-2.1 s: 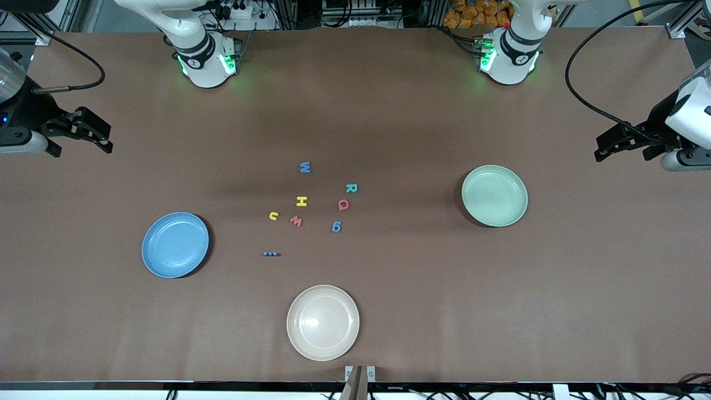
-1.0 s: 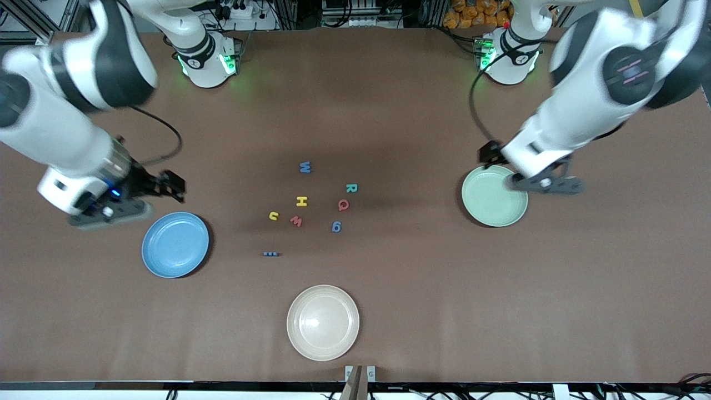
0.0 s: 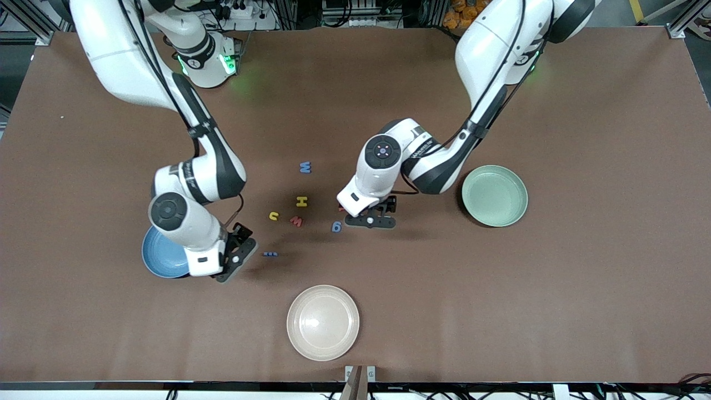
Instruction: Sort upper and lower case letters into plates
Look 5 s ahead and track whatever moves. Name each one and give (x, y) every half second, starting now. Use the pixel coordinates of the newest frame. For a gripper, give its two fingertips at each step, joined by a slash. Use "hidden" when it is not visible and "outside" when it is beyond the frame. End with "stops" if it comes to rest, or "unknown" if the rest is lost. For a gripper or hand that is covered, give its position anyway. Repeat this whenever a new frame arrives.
robot's left gripper: (349, 210)/(379, 212) (332, 193)/(361, 198) (340, 195)/(368, 199) (343, 193)/(370, 195) (345, 191)/(370, 193) (348, 191)/(368, 192) (344, 183)/(364, 184) (347, 187)/(364, 188) stops
robot's right gripper: (226, 269)/(247, 244) (249, 271)/(266, 246) (257, 275)/(273, 250) (267, 269)/(274, 257) (267, 262)/(268, 259) (238, 265)/(239, 263) (199, 260)/(201, 258) (158, 259)/(168, 249) (162, 267)/(187, 246) (174, 273)/(205, 264) (181, 272)/(213, 272)

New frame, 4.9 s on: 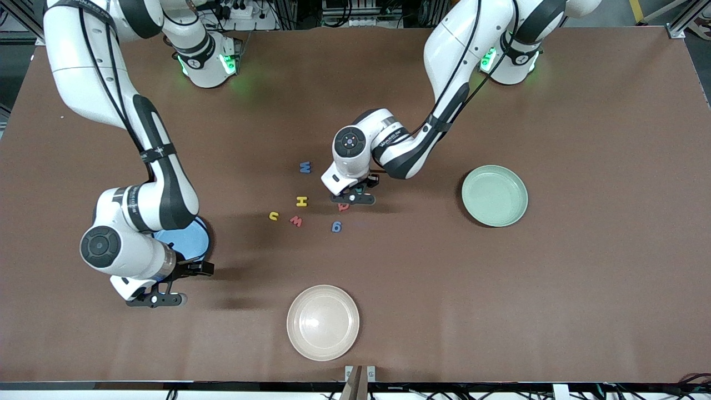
blue lowercase g: (337, 227) (337, 227) (337, 227) hidden hidden hidden hidden hidden (238, 258) (218, 260) (183, 264)
robot's left gripper: (350, 186)/(361, 187) (357, 189)/(368, 189) (394, 193)/(406, 194) (466, 195)/(478, 198) (475, 191)/(491, 196) (450, 192)/(481, 197) (425, 199)/(456, 200) (407, 203)/(437, 204) (372, 213)/(403, 214) (347, 206)/(376, 213) (323, 192)/(349, 202)
robot's right gripper: (177, 273)/(209, 272) (201, 267)/(232, 270) (237, 254)/(268, 260) (297, 231)/(326, 237) (321, 222)/(348, 227) (322, 225)/(349, 230) (335, 225)/(347, 228) (334, 230)/(342, 231) (270, 250)/(279, 251) (190, 254)/(199, 254) (163, 254)/(180, 253)

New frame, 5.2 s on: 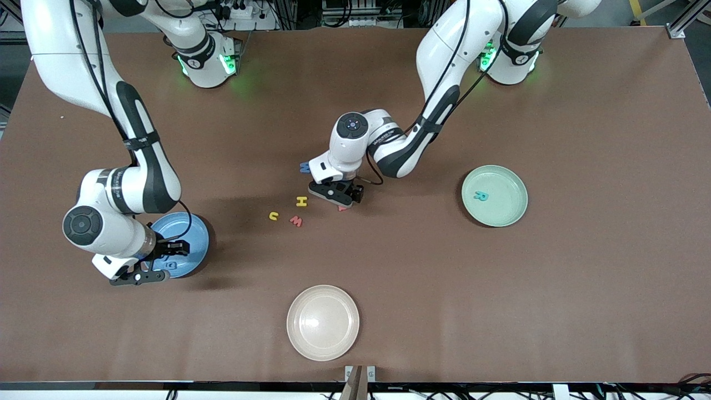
red uppercase Q: (343, 204) hidden hidden hidden hidden (391, 222) hidden hidden hidden (495, 201) hidden
robot's left gripper: (322, 192)/(348, 202) (329, 198)/(354, 209) (335, 202)/(349, 208) (336, 202)/(347, 207) (350, 204)/(360, 208) (388, 215)/(398, 220) (448, 207)/(459, 213) (489, 190)/(500, 198) (471, 183)/(494, 199) (409, 194)/(438, 205) (396, 201)/(425, 210)
robot's right gripper: (161, 255)/(184, 253) (155, 255)/(187, 252) (155, 255)/(187, 252) (159, 256)/(191, 252) (175, 259)/(207, 252) (226, 258)/(254, 240) (297, 235)/(317, 214) (294, 238)/(312, 217) (291, 237)/(309, 216) (284, 238)/(303, 218) (283, 238)/(302, 217)

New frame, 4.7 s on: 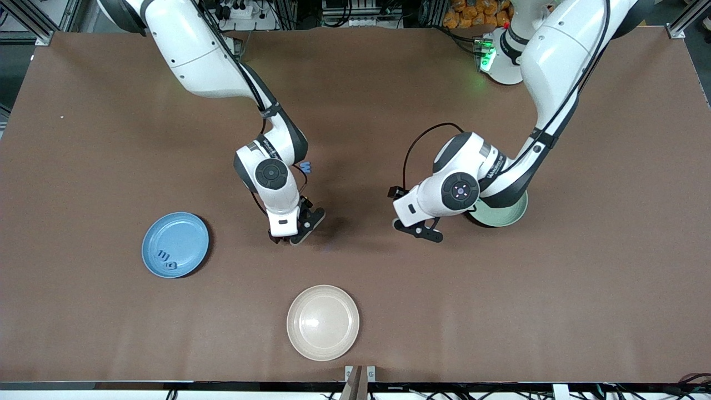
robot's left gripper: (396, 198)/(424, 207) (397, 202)/(426, 211) (388, 209)/(417, 217) (349, 205)/(377, 216) (315, 208)/(343, 221) (302, 202)/(330, 210) (297, 199)/(321, 214) (285, 191)/(305, 211) (292, 187)/(305, 210) (297, 193)/(309, 216) (298, 191)/(310, 214)
robot's right gripper: (284, 238)/(303, 217) (285, 235)/(299, 221) (287, 233)/(293, 226) (240, 238)/(247, 233) (166, 248)/(176, 244) (140, 251)/(169, 241) (124, 249)/(157, 241) (105, 246)/(138, 240) (94, 243)/(127, 239) stops

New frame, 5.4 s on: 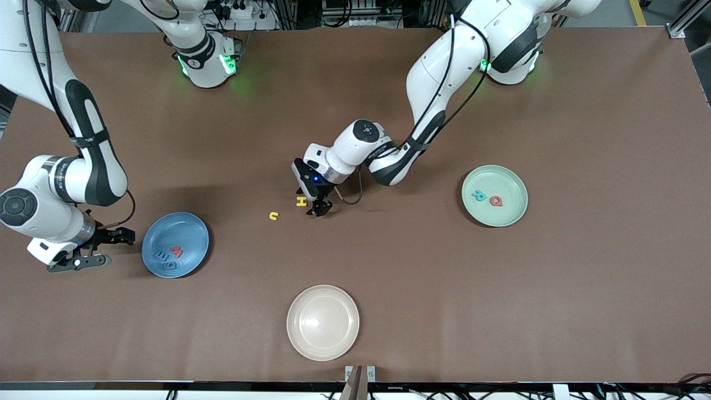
robot's left gripper: (298, 194)/(307, 214) (296, 197)/(303, 210) (296, 199)/(300, 207) (295, 198)/(300, 206) (296, 196)/(301, 205) (310, 191)/(315, 200) (354, 183)/(359, 192) (412, 169)/(417, 178) (449, 163)/(455, 172) (483, 174)/(489, 182) (475, 167)/(489, 188)
robot's right gripper: (97, 247)/(130, 242) (97, 247)/(130, 242) (97, 247)/(130, 242) (98, 247)/(131, 242) (124, 246)/(157, 245) (175, 240)/(203, 246) (203, 225)/(228, 235) (247, 214)/(271, 225) (253, 212)/(278, 221) (258, 211)/(283, 220) (259, 211)/(284, 220)

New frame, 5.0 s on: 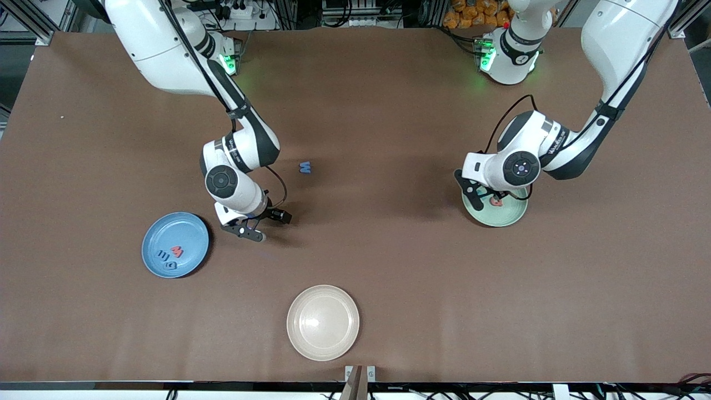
robot's left gripper: (476, 167)/(489, 188) (439, 160)/(460, 180) (406, 156)/(430, 171) (361, 151)/(383, 169) (333, 149)/(345, 173) (322, 142)/(327, 165) (310, 152)/(315, 175) (304, 158)/(310, 181) (304, 162)/(308, 180) stops
robot's right gripper: (259, 211)/(284, 220) (262, 215)/(281, 220) (268, 217)/(274, 219) (258, 222)/(265, 224) (193, 239)/(201, 241) (131, 246)/(146, 248) (128, 247)/(160, 250) stops

